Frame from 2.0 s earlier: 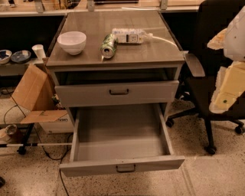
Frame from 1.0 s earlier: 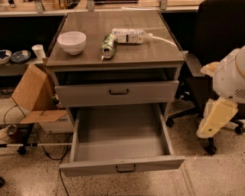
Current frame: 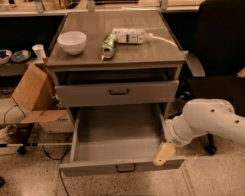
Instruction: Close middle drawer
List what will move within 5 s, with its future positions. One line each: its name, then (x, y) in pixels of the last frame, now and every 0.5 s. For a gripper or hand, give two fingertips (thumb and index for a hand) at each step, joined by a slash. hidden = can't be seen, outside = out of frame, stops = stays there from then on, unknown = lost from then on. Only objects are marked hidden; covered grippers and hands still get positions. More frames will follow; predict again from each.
grey drawer with black handle: (121, 139) (121, 139) (121, 139) (121, 139) (121, 139) (121, 138) (121, 136) (120, 131) (120, 126) stops
robot gripper: (157, 163)/(167, 122) (156, 165)/(163, 139) (158, 166)/(162, 155) (158, 169)/(162, 159) (156, 172)/(159, 161) (154, 170)/(158, 159) (153, 164)/(157, 155) (148, 168)/(154, 146) (144, 165)/(151, 138) (141, 158)/(148, 135) (144, 152)/(150, 134)

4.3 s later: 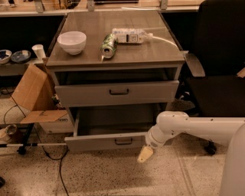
grey drawer with black handle: (119, 125) (119, 125) (119, 125) (119, 124) (119, 120) (119, 118) (119, 118) (119, 118) stops
robot gripper: (140, 160)/(147, 135) (143, 154)/(149, 135) (146, 147)/(152, 134) (147, 146)/(153, 133) (145, 150)/(155, 126) (142, 148)/(152, 123) (142, 143)/(149, 123) (144, 137)/(149, 124) (145, 133)/(149, 125) (145, 132)/(149, 125) (143, 131)/(148, 124)

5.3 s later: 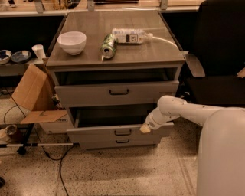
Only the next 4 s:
robot gripper: (141, 130)/(146, 124) (136, 136)/(145, 121) (132, 139)/(142, 119) (133, 138)/(142, 120) (140, 135)/(146, 123) (140, 133)/(145, 123) (141, 130)/(145, 122) (138, 129)/(143, 121) (135, 133)/(141, 120)
human hand: outside outside outside outside outside outside (1, 167)/(22, 163) (1, 164)/(21, 161) (0, 162)/(19, 157)

